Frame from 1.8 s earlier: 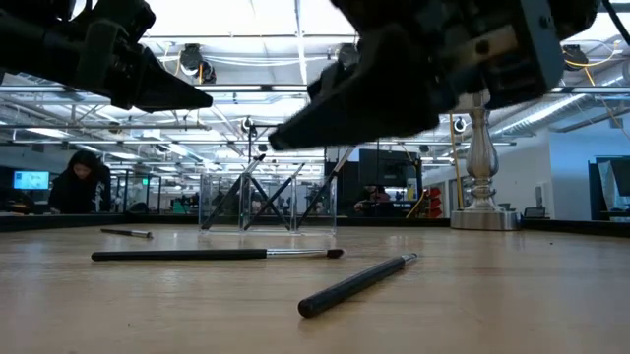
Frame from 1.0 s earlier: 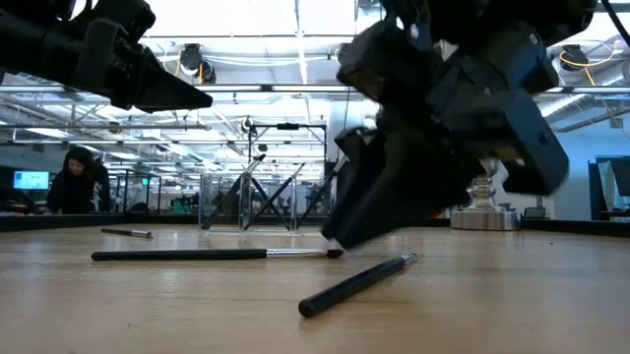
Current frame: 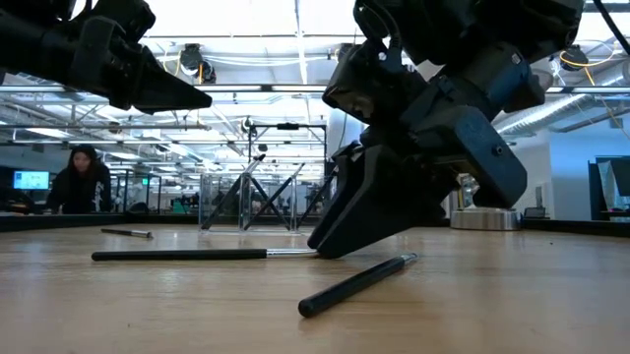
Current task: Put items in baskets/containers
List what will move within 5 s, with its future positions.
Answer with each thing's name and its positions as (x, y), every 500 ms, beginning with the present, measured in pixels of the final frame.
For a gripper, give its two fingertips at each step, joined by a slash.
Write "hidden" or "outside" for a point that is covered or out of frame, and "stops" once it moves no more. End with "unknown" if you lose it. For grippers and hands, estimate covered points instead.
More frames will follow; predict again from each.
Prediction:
long black makeup brush: (218, 255) (208, 257) (207, 218) (231, 126) (300, 68) (346, 83) (356, 92) (344, 103) (338, 120) (338, 135) (336, 141)
robot's right gripper: (329, 284)/(320, 275) (339, 294)/(338, 294) (313, 228)/(313, 228) (312, 129)/(312, 129) (354, 42)/(354, 42) (396, 81)/(396, 81) (389, 66)/(389, 66) (379, 81)/(379, 81) (376, 99)/(376, 99) (369, 108)/(369, 108) (366, 112)/(366, 112)

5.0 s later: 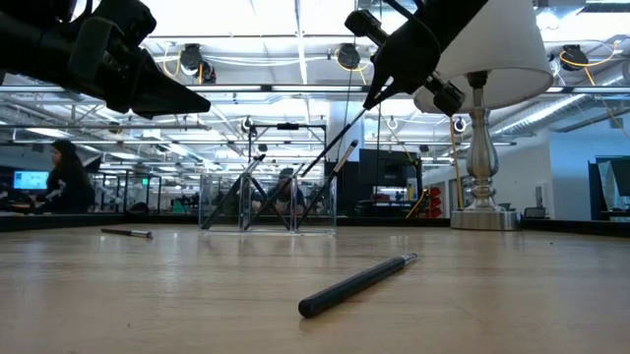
long black makeup brush: (336, 141) (335, 172) (324, 183) stops
robot's right gripper: (366, 112)/(366, 112) (364, 138)/(364, 138) (344, 147)/(344, 147) (346, 147)/(341, 143) (356, 62)/(354, 54) outside (430, 25)/(430, 25) (430, 19)/(430, 19) (432, 42)/(432, 42) (370, 75)/(370, 75) (421, 155)/(406, 158)

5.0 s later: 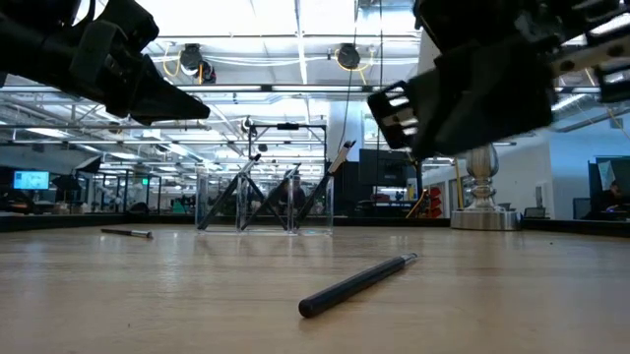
fine-tipped black makeup brush: (356, 284) (356, 281) (333, 274) (338, 276) (316, 268) (298, 253) (297, 210) (281, 118) hidden (300, 0) (313, 63)
robot's right gripper: (421, 155)/(406, 158) (435, 238)/(396, 231) (415, 290)/(387, 283) (423, 302)/(402, 296) (431, 315)/(425, 314) (407, 294)/(407, 294) (393, 206)/(393, 206) (353, 148)/(353, 148) (325, 11)/(325, 10) outside (353, 51)/(353, 51)

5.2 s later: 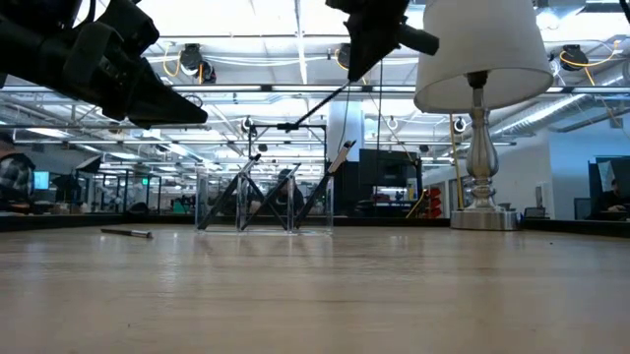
fine-tipped black makeup brush: (321, 105) (297, 125) (291, 143) (291, 156) (282, 179) (277, 191) stops
robot's left gripper: (209, 116)/(208, 115) (207, 120)/(207, 119) (208, 119)/(207, 118) (208, 119)/(207, 117) (208, 119)/(207, 118) (208, 119)/(207, 118) (208, 119)/(207, 118) (208, 119)/(207, 118) (208, 119)/(207, 118) (208, 119)/(207, 118) (170, 181)/(169, 180)
robot's right gripper: (353, 81)/(353, 81) (327, 98)/(327, 98) (320, 121)/(320, 121) (317, 124)/(317, 124) (304, 153)/(304, 153) (300, 162)/(300, 162) (304, 164)/(296, 158) (307, 134)/(299, 127) (326, 61)/(323, 55) (385, 21)/(385, 21) (410, 59)/(410, 59)

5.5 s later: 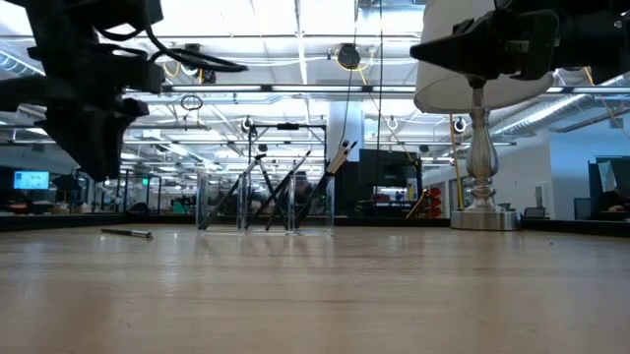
round-tipped black makeup brush: (127, 233) (119, 233) (111, 233) (104, 237) (137, 249) (183, 254) (205, 253) (217, 251) (223, 250) (225, 250) (238, 249)
robot's left gripper: (118, 179)/(107, 182) (127, 217)/(105, 223) (109, 249)/(92, 250) (91, 250)/(90, 250) (124, 248)/(123, 248) (164, 278)/(163, 279) (198, 264)/(197, 265) (209, 261)/(208, 261) (215, 258)/(214, 258) (224, 254)/(223, 254) (241, 248)/(240, 249)
robot's right gripper: (409, 53)/(409, 53) (413, 43)/(413, 43) (413, 53)/(413, 53) (413, 56)/(413, 56) (413, 56)/(413, 56) (414, 58)/(414, 58) (435, 97)/(435, 97) (388, 201)/(381, 200) (346, 261)/(338, 254) (344, 260)/(338, 254) (339, 259)/(334, 256)

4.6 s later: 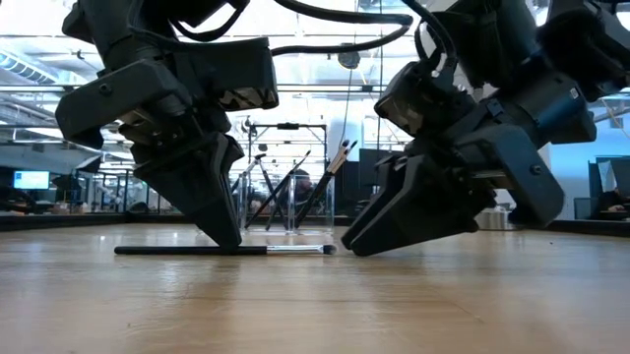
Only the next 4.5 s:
round-tipped black makeup brush: (225, 250) (241, 249) (256, 249) (273, 248) (302, 245) (345, 241) (357, 238) (357, 237) (345, 239) (331, 242)
robot's left gripper: (224, 254)/(223, 254) (248, 246)/(248, 246) (256, 245)/(256, 245) (261, 261)/(260, 262) (265, 217)/(261, 216) (266, 155)/(263, 154) (258, 156)/(255, 153) (257, 157)/(254, 154) (255, 157)/(252, 154) (243, 196)/(240, 197)
robot's right gripper: (343, 259)/(337, 254) (339, 259)/(334, 256) (333, 275)/(330, 271) (340, 285)/(339, 285) (350, 235)/(349, 235) (365, 202)/(365, 202) (411, 210)/(406, 207) (417, 241)/(413, 238) (416, 233)/(411, 233) (405, 187)/(399, 196)

